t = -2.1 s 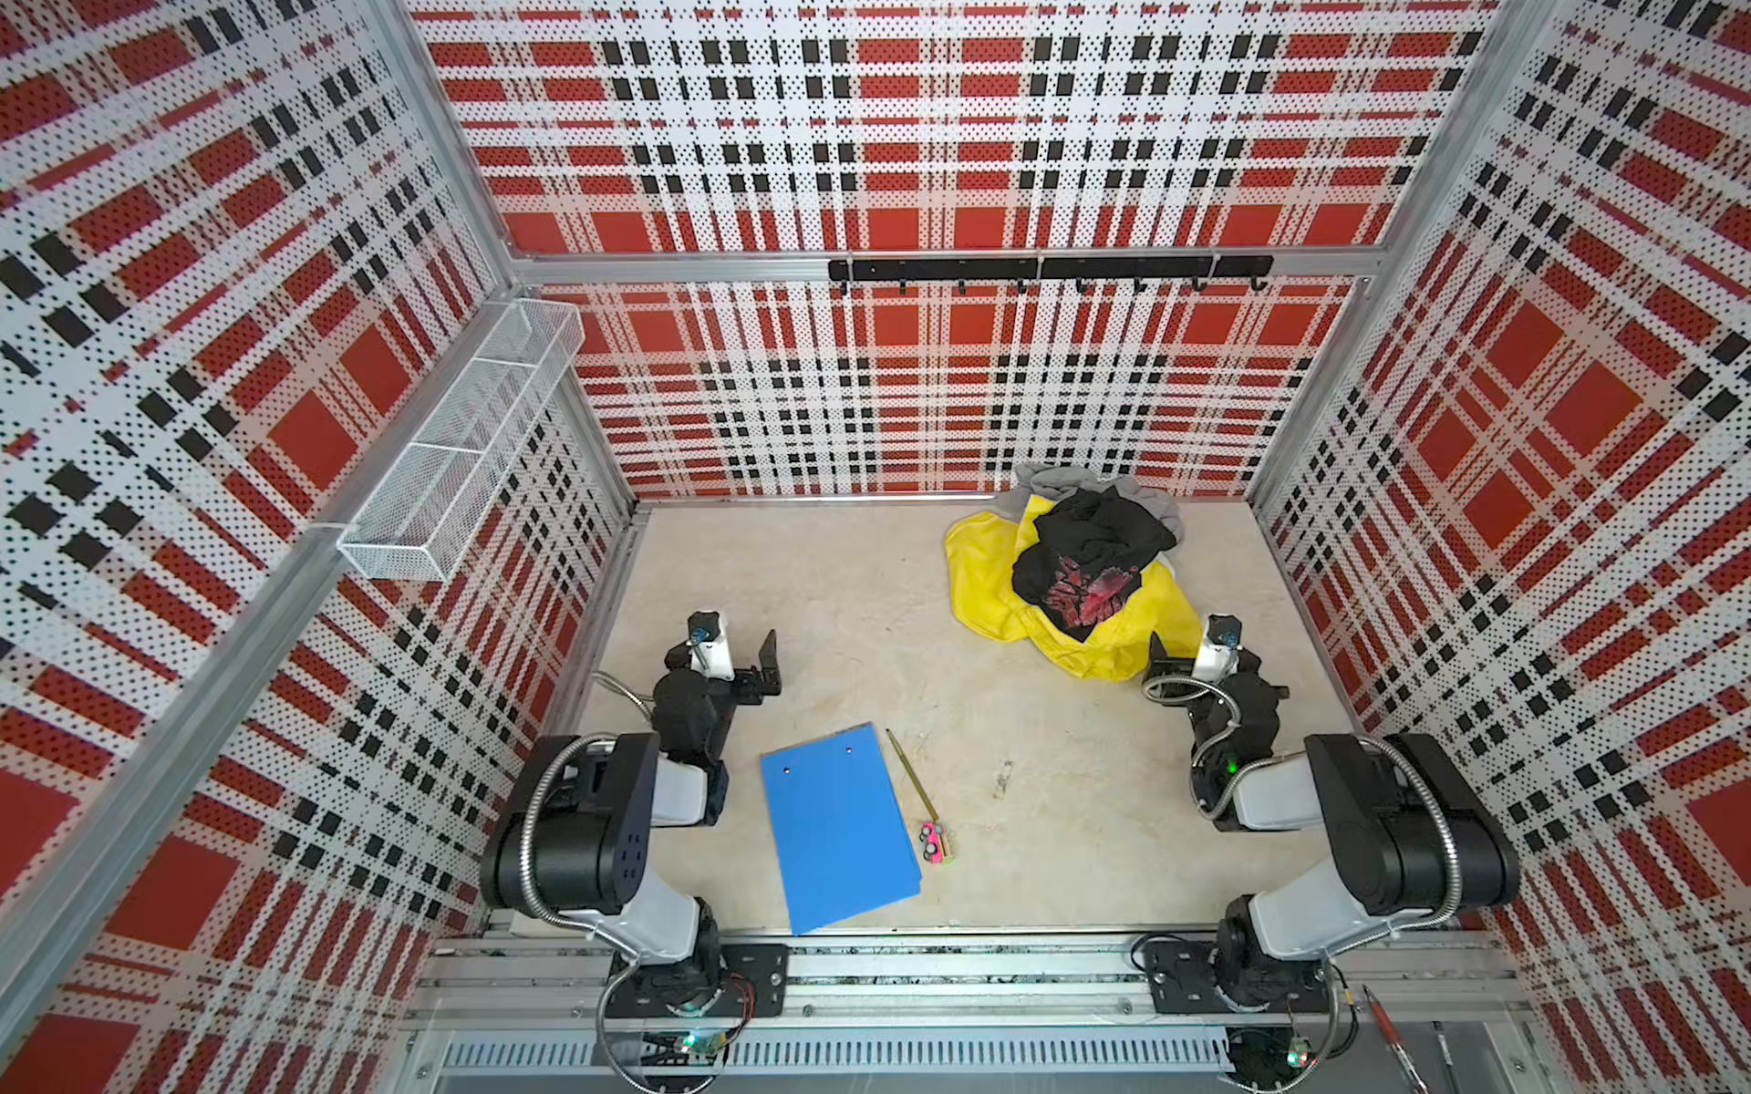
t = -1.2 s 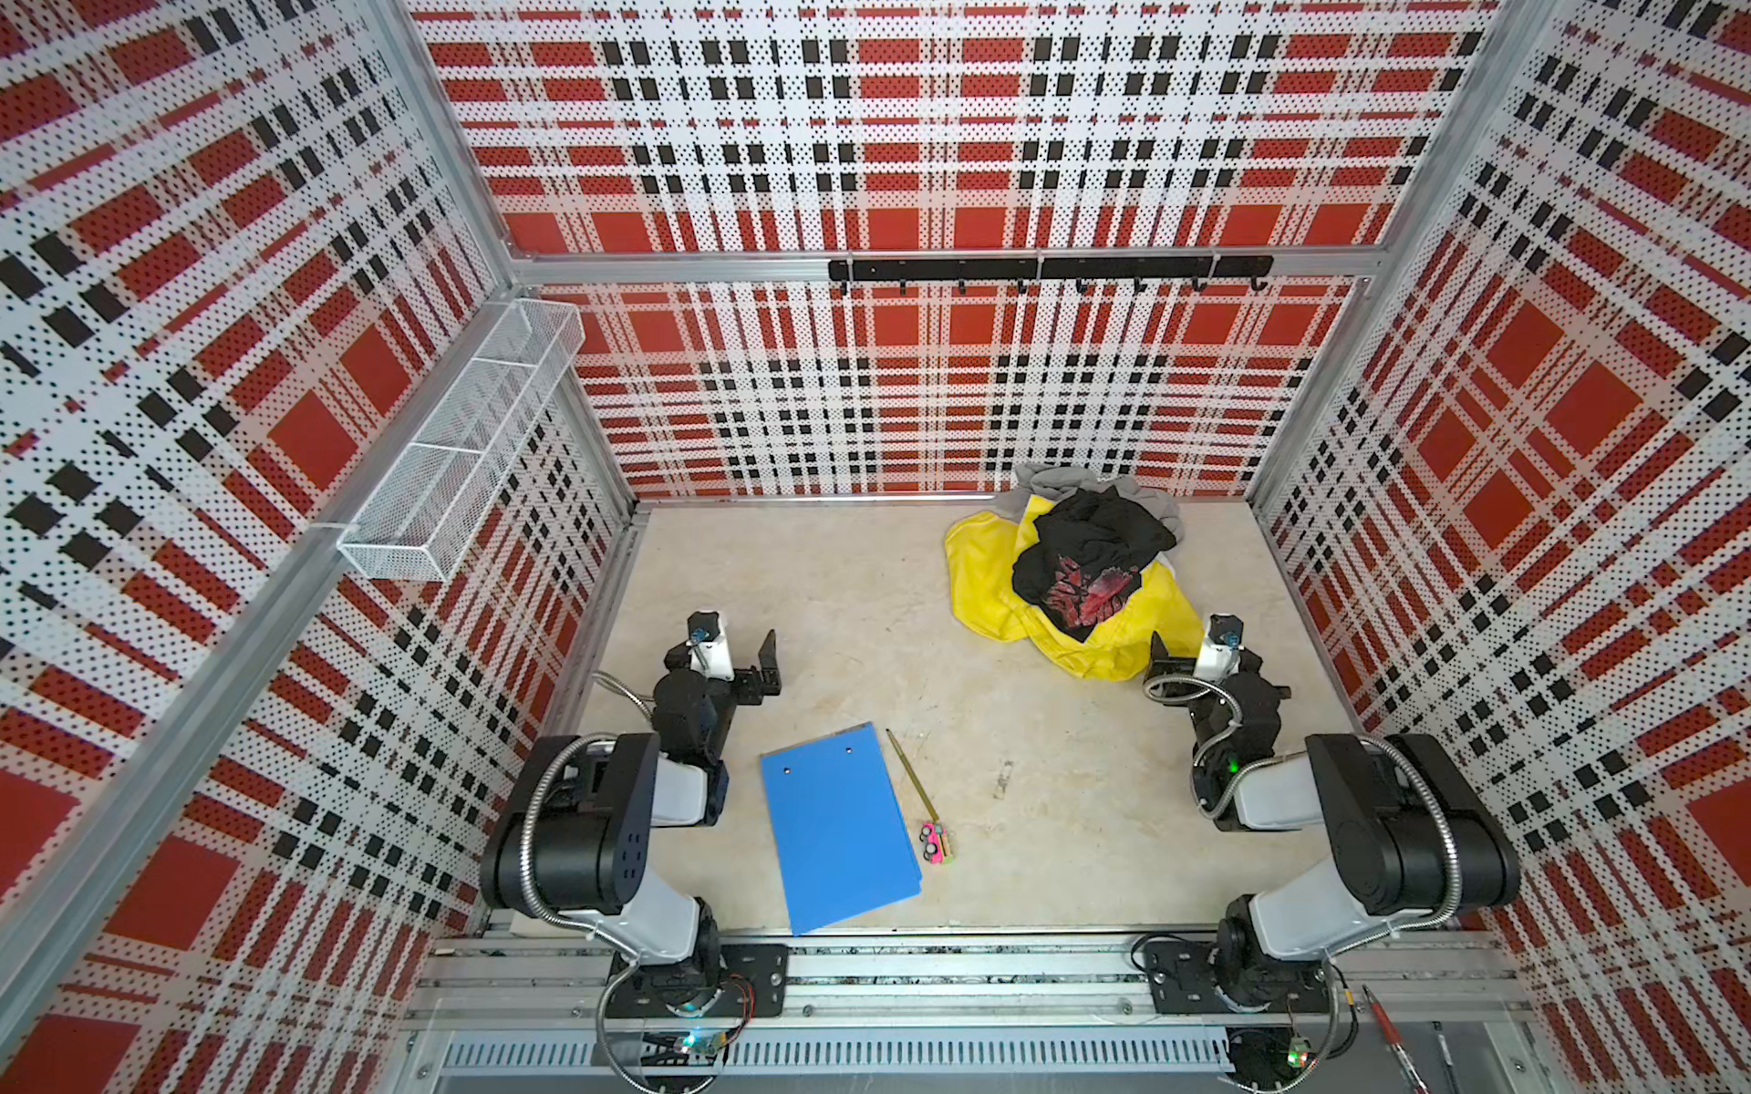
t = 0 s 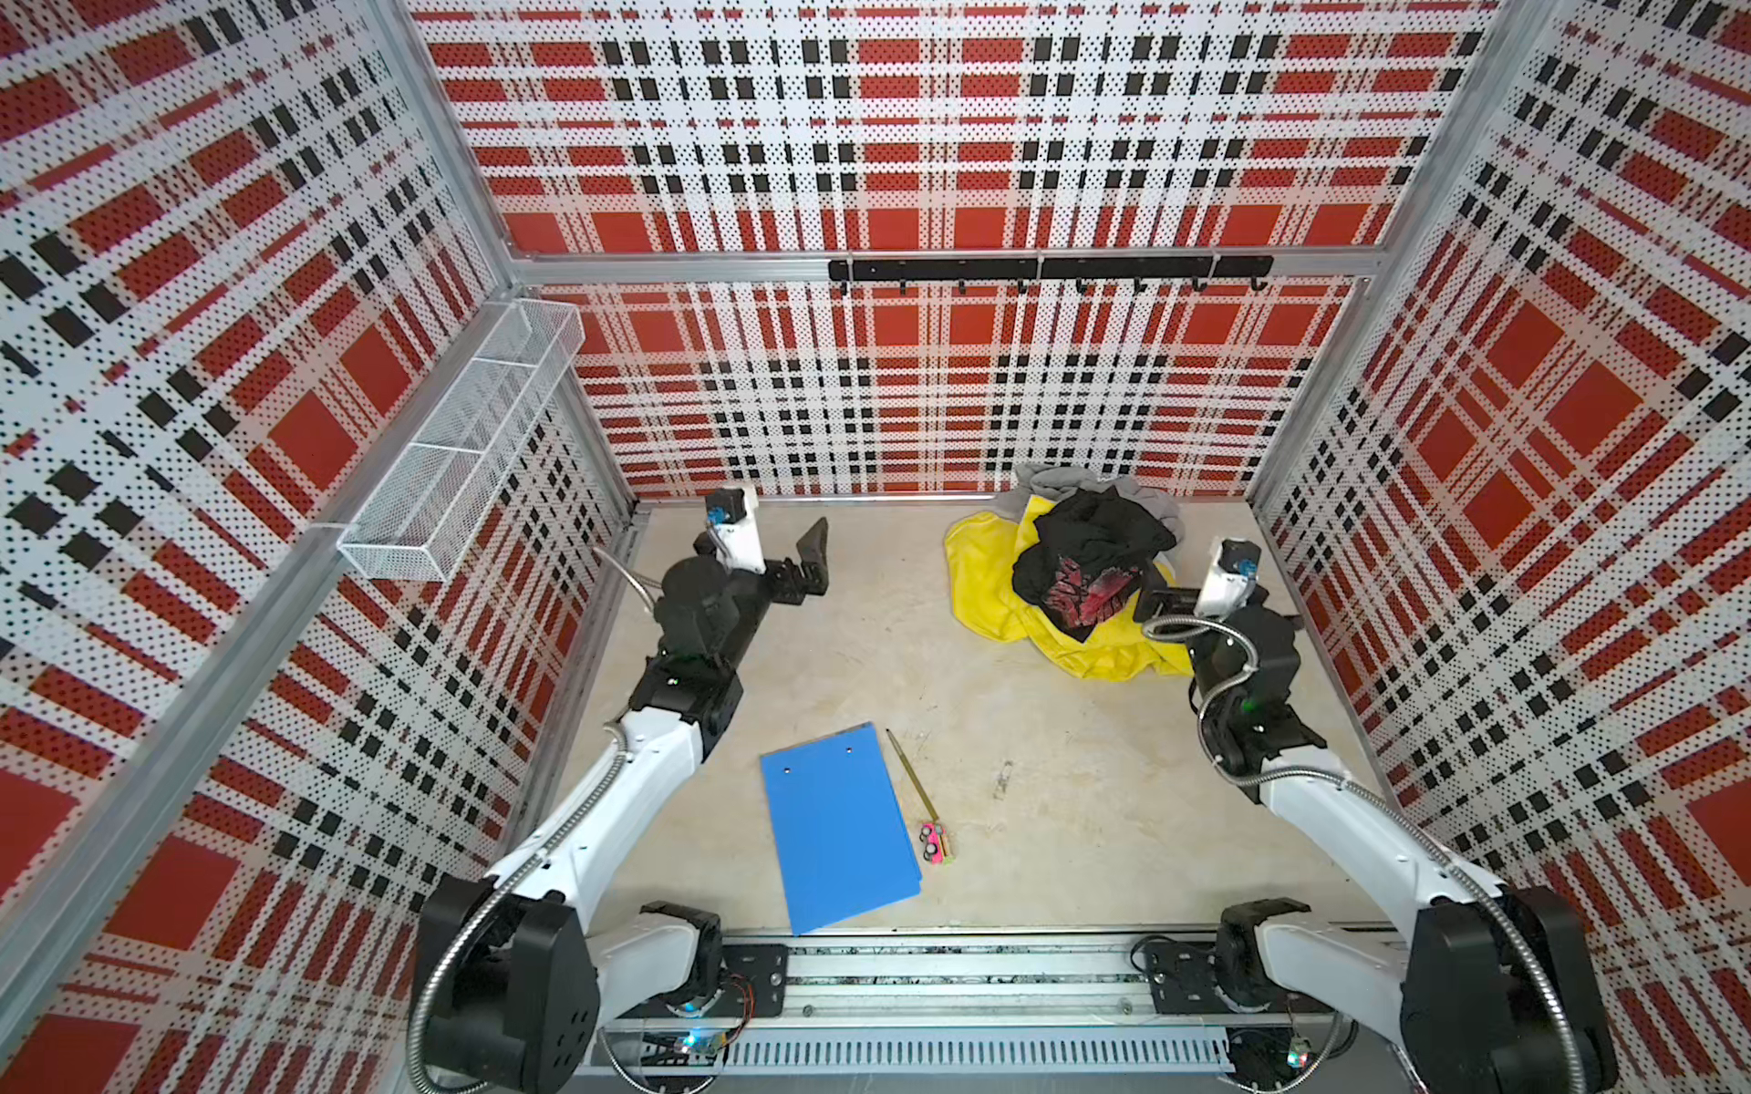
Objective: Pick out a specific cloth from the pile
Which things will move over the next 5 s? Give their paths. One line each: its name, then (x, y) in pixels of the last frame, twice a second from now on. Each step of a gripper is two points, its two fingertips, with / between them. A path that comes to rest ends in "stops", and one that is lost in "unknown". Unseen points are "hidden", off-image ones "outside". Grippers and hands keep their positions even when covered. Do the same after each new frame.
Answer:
black cloth: (1092, 544) (1092, 544) (1098, 540) (1102, 536) (1104, 517) (1104, 486) (1132, 484) (1118, 500) (1092, 500) (1101, 507) (1108, 515)
red plaid cloth: (1089, 593) (1089, 593) hidden hidden (1105, 583) hidden (1104, 526) (1084, 546) (1048, 550) (1066, 565) (1067, 580)
left gripper: (731, 517)/(823, 517) (813, 501)/(875, 522) (776, 536)/(835, 552) (759, 533)/(815, 544) (761, 533)/(816, 544) (764, 533)/(819, 545) (770, 533)/(824, 547) (775, 534)/(827, 547) stops
right gripper: (1144, 563)/(1231, 569) (1026, 552)/(1084, 536) (1012, 594)/(1041, 573) (1023, 598)/(1040, 580) (1028, 562)/(1043, 549) (1047, 489)/(1057, 484) (1092, 474)/(1100, 465) (1083, 496)/(1089, 485) (1028, 505)/(1036, 493) (1056, 521)/(1065, 506) (1088, 544)/(1100, 524)

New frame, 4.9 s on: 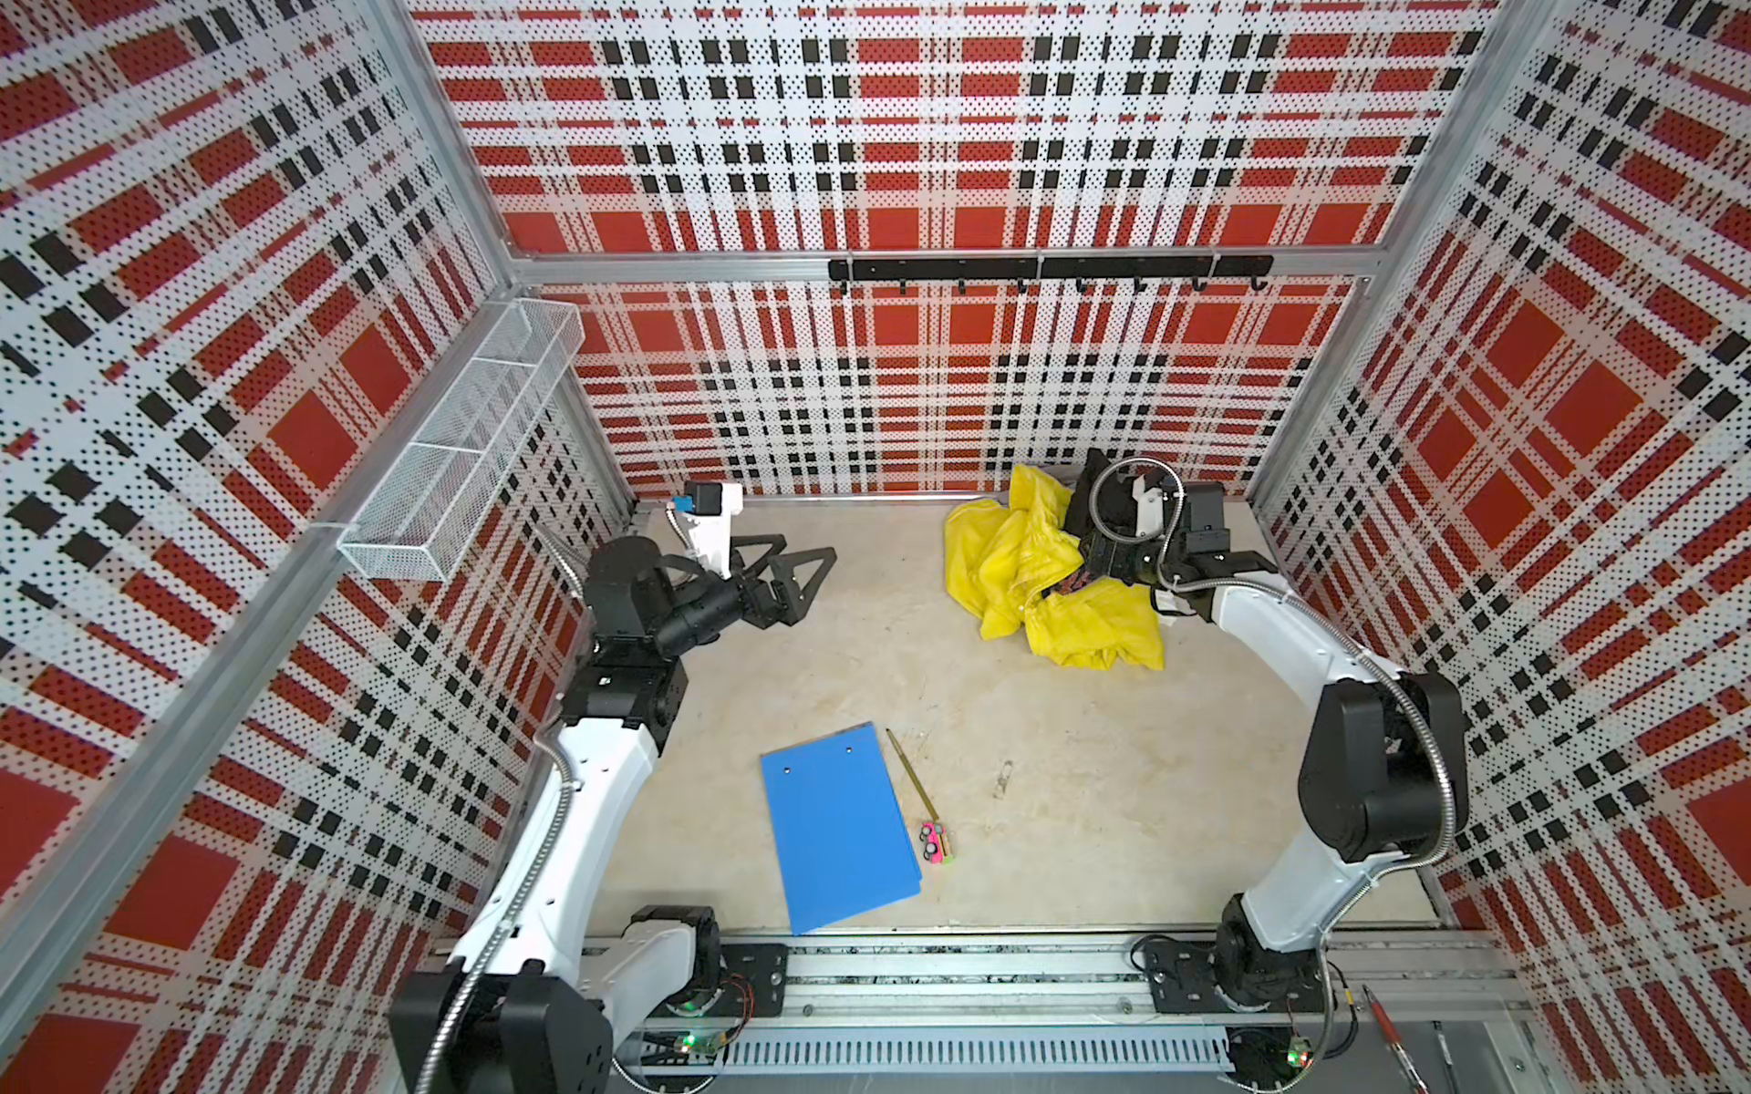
white cloth: (1141, 585) (1141, 585) (1141, 582) (1141, 580) (1141, 578) (1144, 576) (1157, 573) (1164, 576) (1165, 568) (1202, 548) (1222, 516)
yellow cloth: (1045, 577) (1046, 580) (1048, 583) (1048, 583) (1048, 583) (1049, 583) (1054, 587) (1057, 595) (1052, 604) (1057, 615) (1059, 620)
black cloth: (1111, 514) (1088, 518) (1069, 522) (1067, 522) (1065, 522) (1064, 523) (1065, 525) (1063, 524) (1047, 522) (1054, 533) (1061, 541)
red plaid cloth: (1070, 580) (1053, 582) (1054, 579) (1055, 577) (1056, 575) (1053, 575) (1048, 578) (1033, 580) (1009, 580) (1018, 582) (1023, 583)
left gripper: (785, 539)/(837, 550) (791, 539)/(841, 552) (791, 539)/(843, 553) (793, 539)/(845, 554) (795, 539)/(847, 555) (797, 539)/(849, 555) (799, 542)/(851, 555) (811, 551)/(865, 562) (851, 578)/(911, 593) (865, 584)/(925, 604) (868, 581)/(928, 605)
right gripper: (1092, 542)/(1103, 522) (1089, 556)/(1107, 533) (1140, 561)/(1161, 537) (1148, 578)/(1166, 555) (1157, 595)/(1172, 573) (1168, 591)/(1175, 581) (1190, 561)/(1195, 552) (1186, 533)/(1192, 522) (1189, 497)/(1197, 486) (1239, 424)/(1247, 413) (1297, 342)/(1307, 336)

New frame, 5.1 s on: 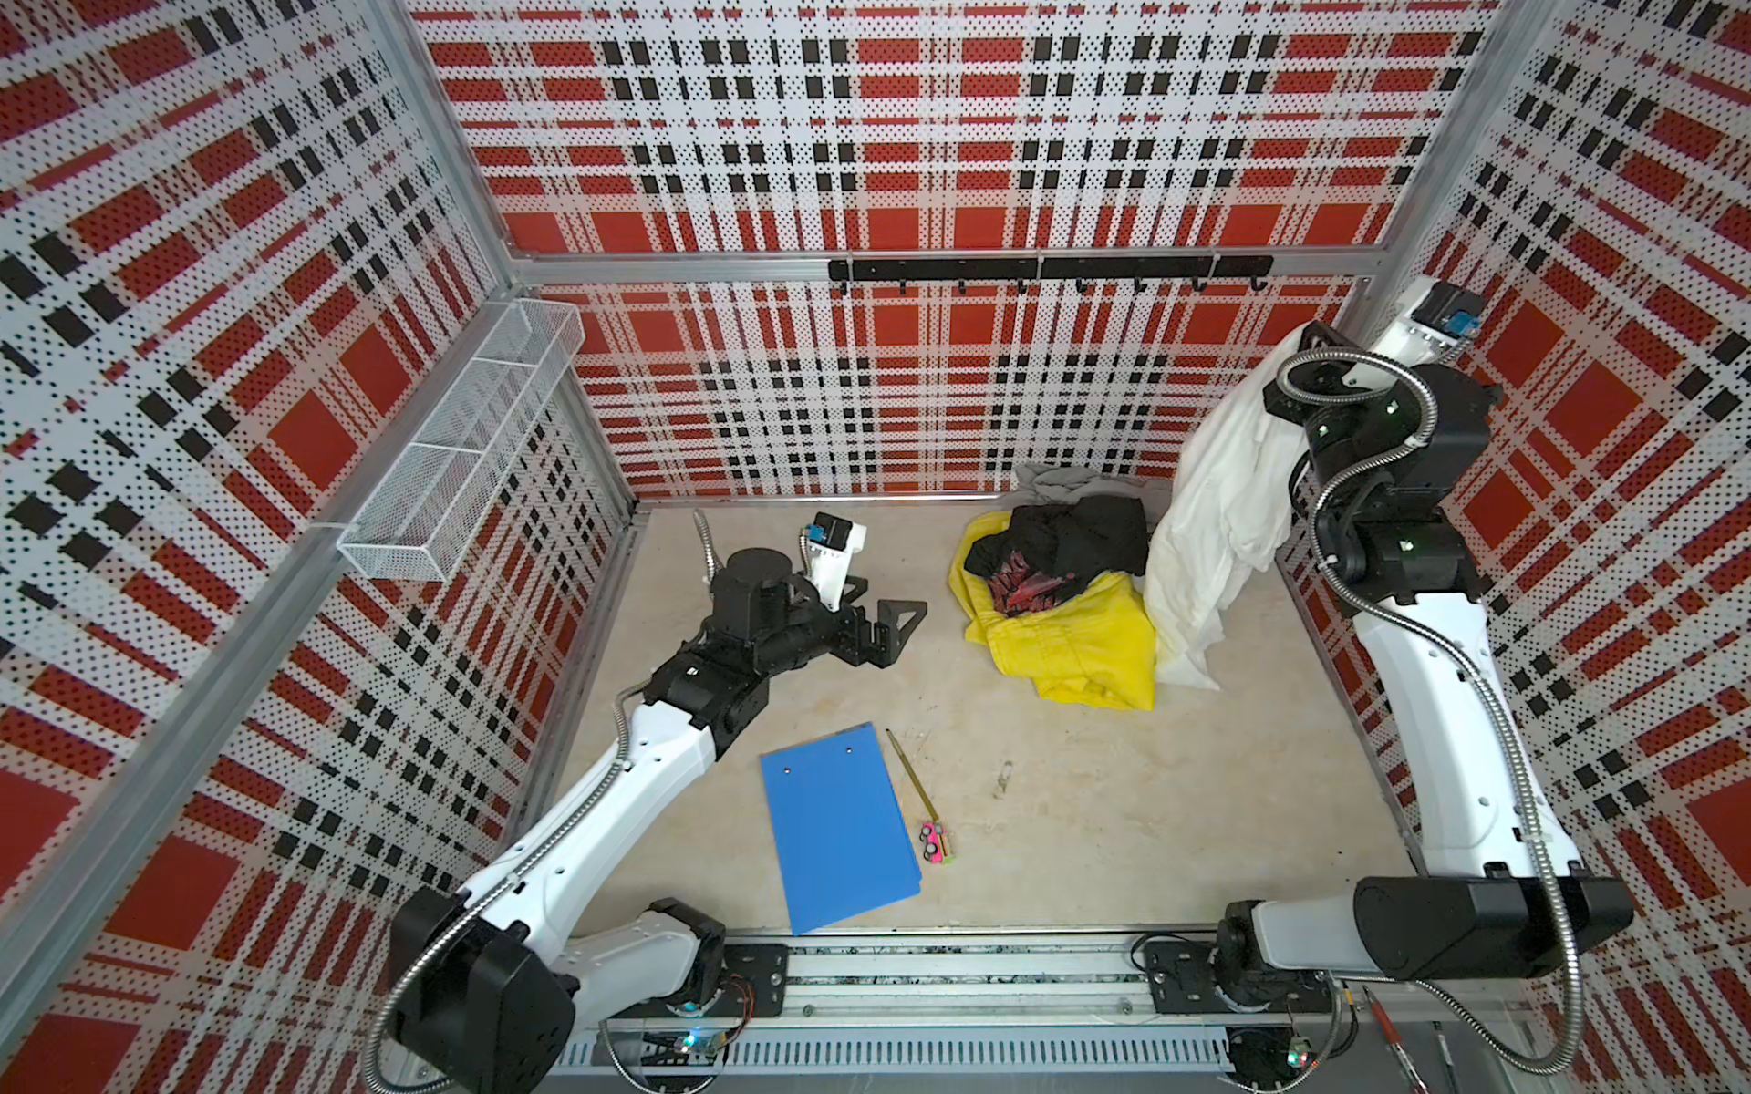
white cloth: (1223, 511) (1261, 460) (1291, 402) (1187, 446) (1007, 429) (933, 472) (913, 504) (909, 536) (910, 577) (911, 600) (911, 607)
left gripper: (867, 580)/(928, 604) (859, 576)/(919, 600) (851, 572)/(911, 593) (845, 569)/(906, 591) (826, 563)/(889, 583) (774, 549)/(834, 556) (764, 544)/(824, 550) (767, 545)/(827, 550) stops
right gripper: (1305, 331)/(1316, 325) (1417, 221)/(1432, 218) (1532, 55)/(1551, 52) (1313, 41)/(1332, 38) (1070, 107)/(1086, 101) (975, 158)/(988, 152) (906, 244)/(919, 238) (891, 368)/(899, 362) (915, 486)/(921, 475) (904, 564)/(909, 548) (865, 602)/(870, 585)

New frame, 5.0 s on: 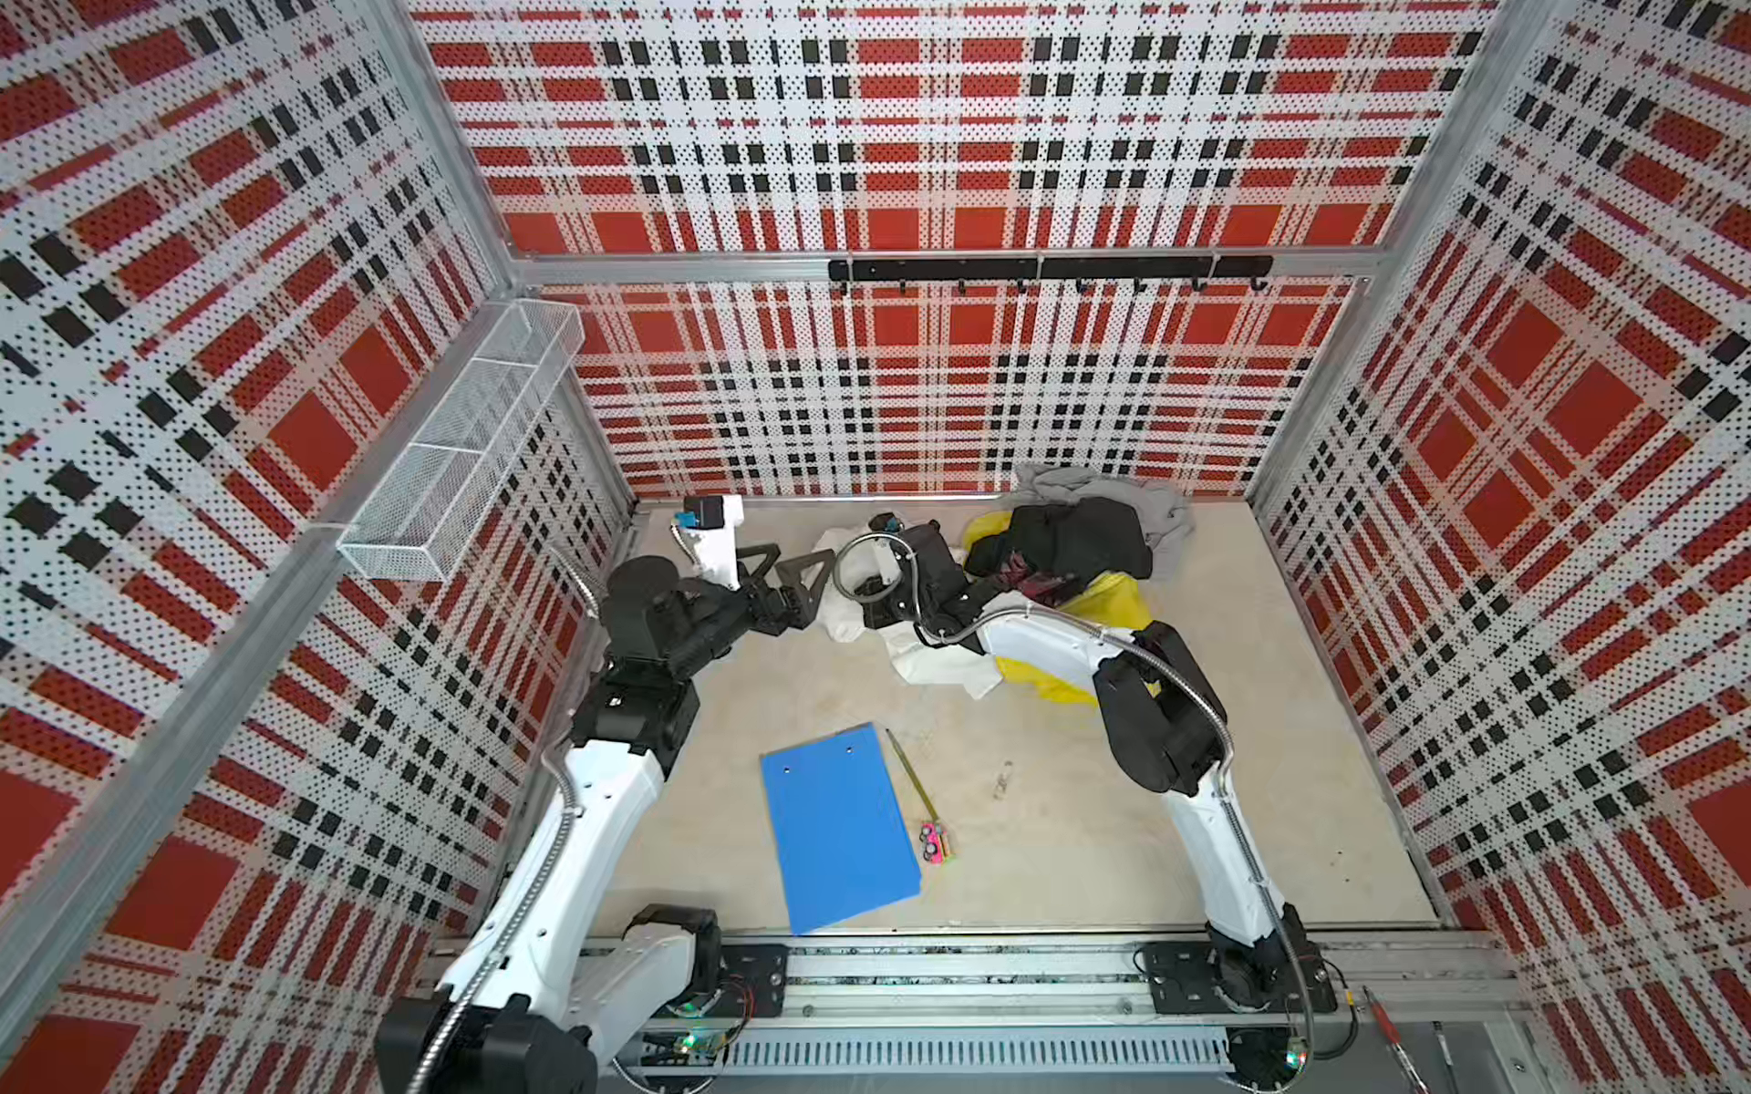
white cloth: (911, 607) (909, 602) (877, 606) (870, 610) (872, 615) (867, 613) (857, 612) (827, 606) (807, 598) (808, 615) (811, 614)
right gripper: (862, 604)/(867, 588) (901, 597)/(906, 583) (884, 610)/(887, 594) (840, 571)/(871, 549) (886, 599)/(915, 577) (881, 637)/(897, 616) (879, 638)/(887, 619) (850, 607)/(855, 593) (832, 608)/(840, 593) (845, 622)/(873, 600) (903, 629)/(960, 606)

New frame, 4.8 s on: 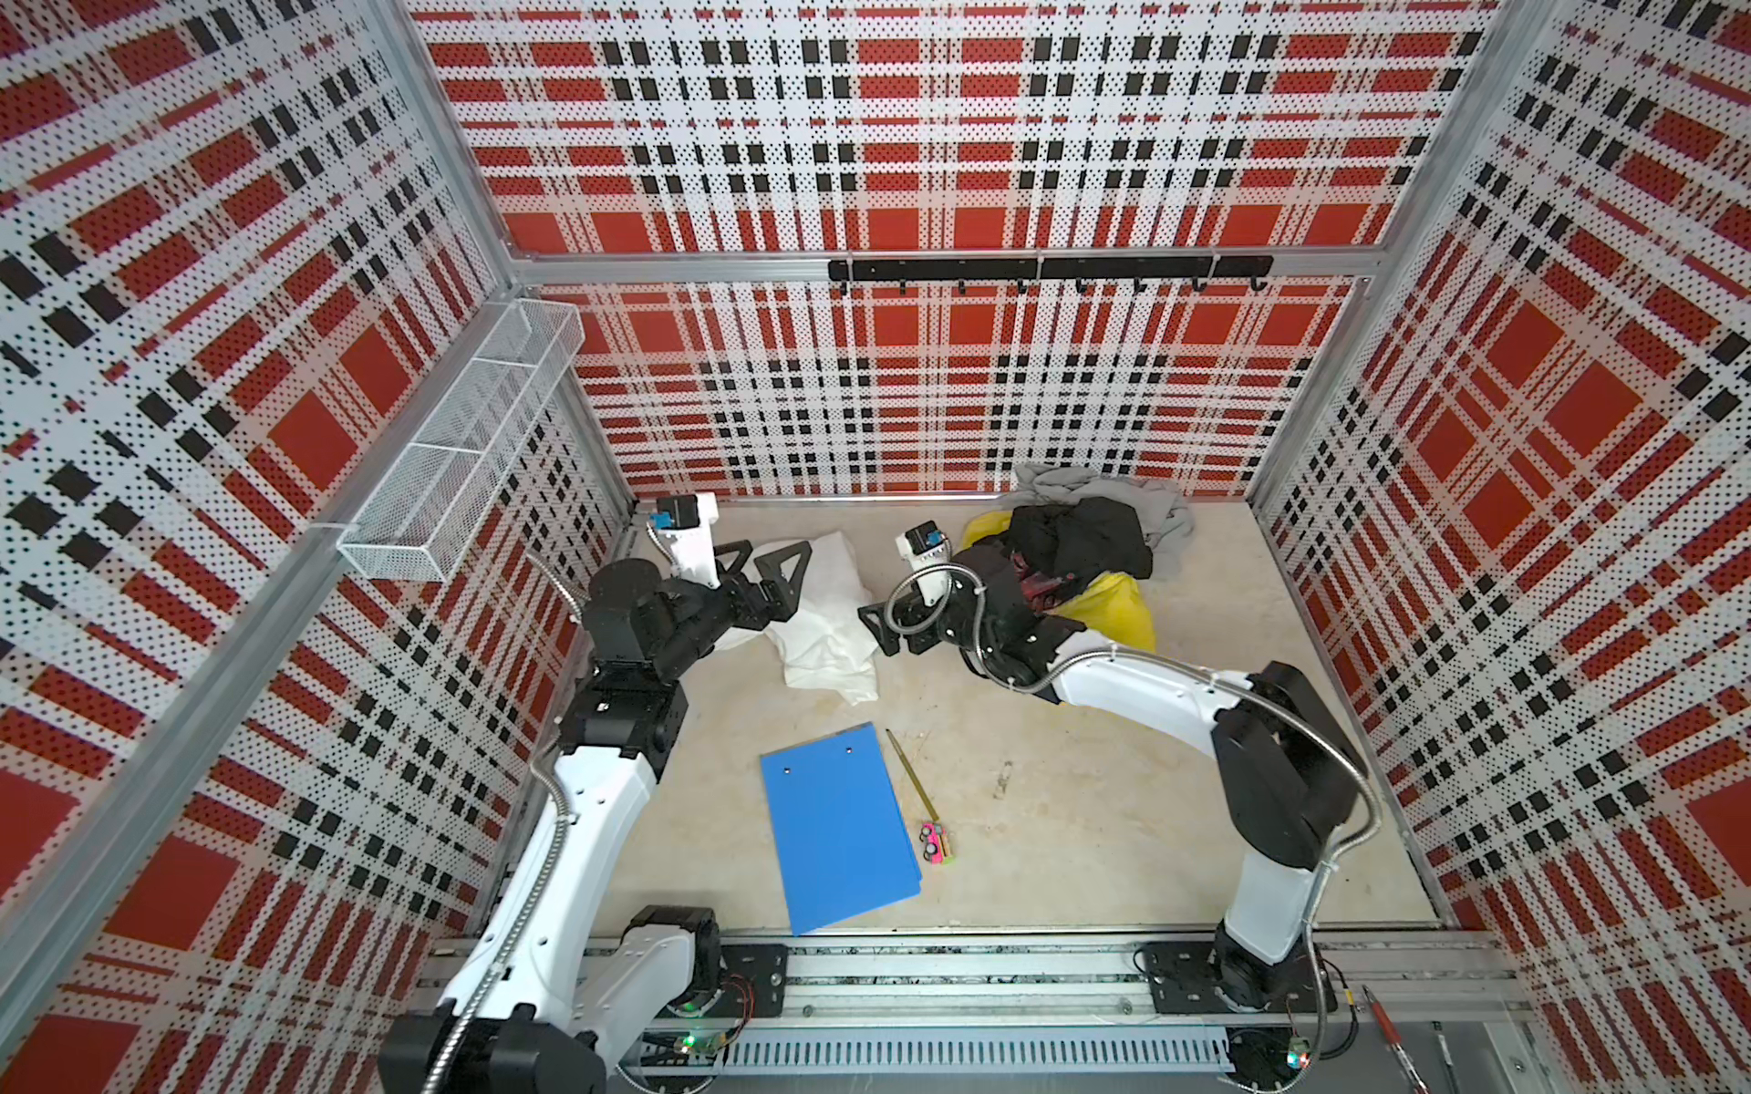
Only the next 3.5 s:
white cloth: (810, 615) (813, 613) (798, 602) (783, 591) stops
left gripper: (750, 542)/(810, 542) (799, 569)/(859, 572) (822, 606)/(863, 619) (845, 643)/(867, 667) (826, 599)/(878, 596) (727, 629)/(794, 624) (705, 644)/(779, 641) (687, 640)/(763, 632)
right gripper: (859, 610)/(908, 585) (952, 651)/(1018, 629) (996, 674)/(1063, 652) (1040, 697)/(1108, 676) (1061, 689)/(1133, 673) (1144, 655)/(1226, 658) (1168, 647)/(1247, 652) (1155, 640)/(1231, 645)

